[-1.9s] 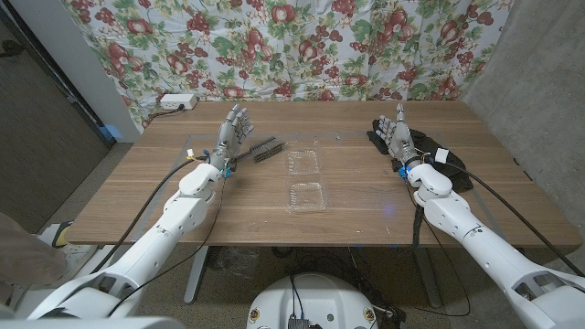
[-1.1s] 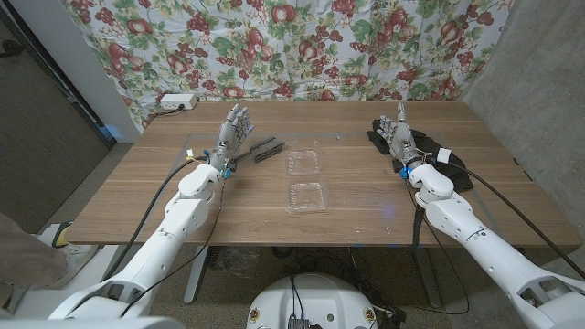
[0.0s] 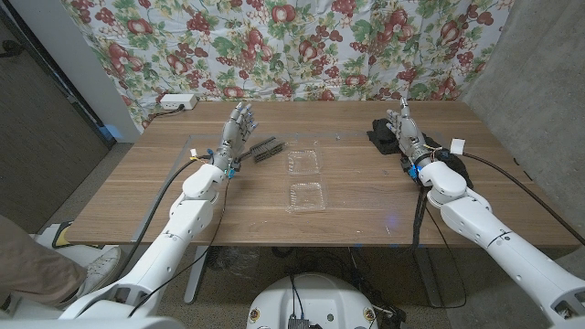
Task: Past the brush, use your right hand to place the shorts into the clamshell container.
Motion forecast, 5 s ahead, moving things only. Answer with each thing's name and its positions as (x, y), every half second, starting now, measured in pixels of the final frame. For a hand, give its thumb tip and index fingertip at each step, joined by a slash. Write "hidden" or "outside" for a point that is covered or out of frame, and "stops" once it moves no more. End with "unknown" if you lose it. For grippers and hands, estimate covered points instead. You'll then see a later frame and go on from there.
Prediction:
right hand: (402, 99)/(388, 111) (401, 100)/(392, 112) (397, 102)/(393, 111) (392, 104)/(393, 111) (388, 108)/(394, 111) (384, 111)/(395, 111) (383, 116)/(398, 111) (381, 119)/(399, 111) (382, 122)/(400, 111) (384, 129)/(403, 110) (389, 131)/(409, 110)

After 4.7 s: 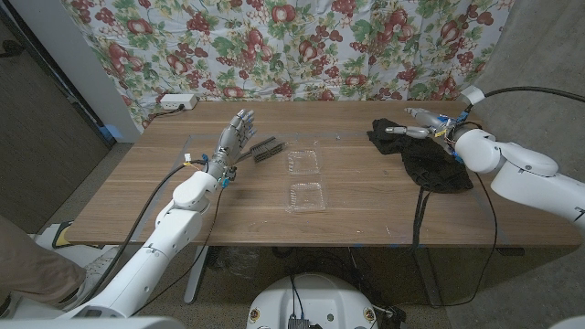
right hand: (386, 130)/(405, 110) (391, 131)/(411, 110) (394, 132)/(414, 111) (395, 134)/(417, 113) (398, 136)/(421, 116) (399, 138)/(422, 120) (400, 140)/(422, 122) (401, 142)/(423, 125) (401, 144)/(423, 127) stops

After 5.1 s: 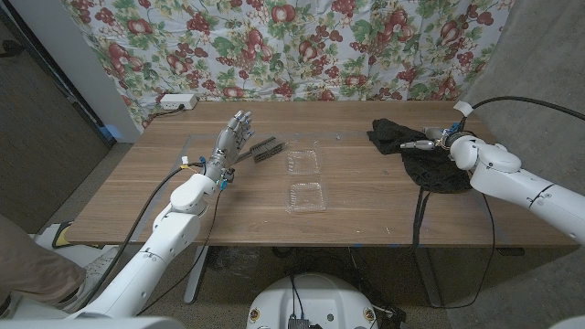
right hand: (400, 146)/(422, 131) (399, 148)/(421, 132) (398, 149)/(420, 134) (398, 150)/(420, 134) (399, 151)/(420, 136) (401, 153)/(421, 137) (403, 154)/(421, 137) (405, 156)/(421, 138) (409, 157)/(421, 139) stops

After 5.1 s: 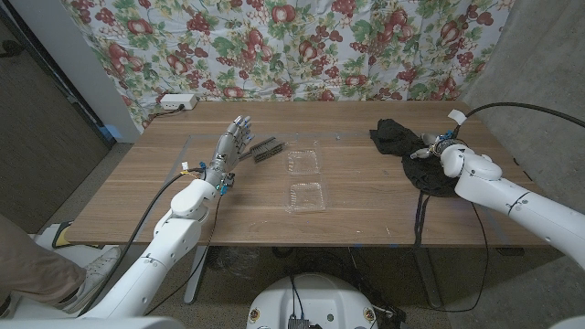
black shorts: (421, 160) (420, 161) (420, 163) (420, 164) (420, 164) (420, 162) (419, 156) (419, 150) (419, 142) (419, 134) (416, 129)
right hand: (411, 156)/(418, 140) (412, 157)/(416, 141) (413, 157)/(415, 142) (414, 158)/(417, 141) (416, 155)/(419, 139) (418, 149)/(422, 134) (420, 141)/(423, 127) (420, 134)/(422, 119) (420, 125)/(423, 110) (420, 117)/(423, 101) (414, 112)/(418, 95)

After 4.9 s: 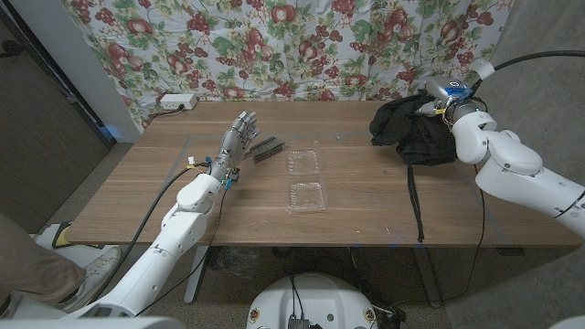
black shorts: (417, 130) (412, 128) (406, 126) (397, 125) (388, 125) (378, 124) (367, 122) (355, 122) (344, 122) (333, 125) (323, 129)
right hand: (415, 112)/(419, 96) (410, 111)/(413, 93) (406, 109)/(407, 90) (397, 108)/(397, 89) (388, 107)/(387, 88) (378, 106)/(376, 86) (367, 104)/(364, 84) (355, 103)/(349, 83) (344, 103)/(335, 83) (333, 106)/(322, 87) (323, 110)/(311, 92)

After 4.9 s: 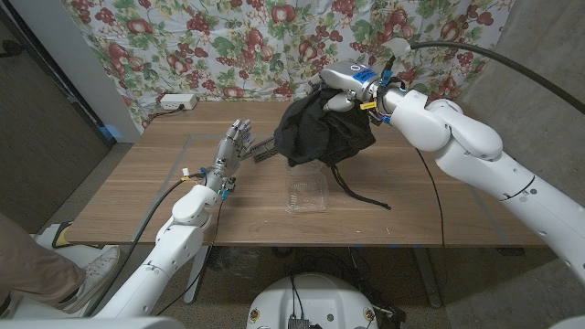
black shorts: (324, 128) (316, 133) (311, 141) (308, 146) (307, 151) (307, 157) (306, 163) (305, 167) (304, 171) stops
right hand: (324, 109)/(313, 90) (316, 114)/(303, 97) (311, 121)/(295, 104) (307, 126)/(292, 110) (305, 131)/(291, 116) (305, 137)/(291, 123) (304, 142)/(291, 129) (304, 147)/(290, 135) (302, 151)/(288, 140) (302, 155)/(287, 143) (303, 156)/(290, 142)

